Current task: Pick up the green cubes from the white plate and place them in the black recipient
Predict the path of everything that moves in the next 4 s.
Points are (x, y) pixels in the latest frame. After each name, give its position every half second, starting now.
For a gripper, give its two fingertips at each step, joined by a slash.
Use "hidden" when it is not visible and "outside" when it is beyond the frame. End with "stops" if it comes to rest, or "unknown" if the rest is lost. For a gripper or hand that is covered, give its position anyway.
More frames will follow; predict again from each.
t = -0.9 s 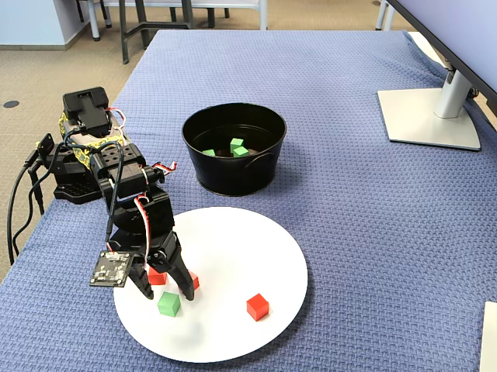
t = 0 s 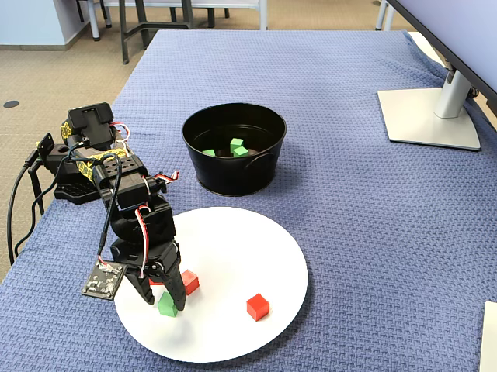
green cube: (169, 305) (158, 303) (156, 247) (188, 171) (228, 119) hidden hidden hidden hidden
gripper: (155, 307)/(170, 309) (155, 307)/(158, 307) (131, 268)/(134, 269) (211, 144)/(213, 143) (228, 126)/(230, 125) (213, 111)/(231, 99) (168, 131)/(169, 131) (157, 167)/(157, 167) (157, 171)/(157, 171)

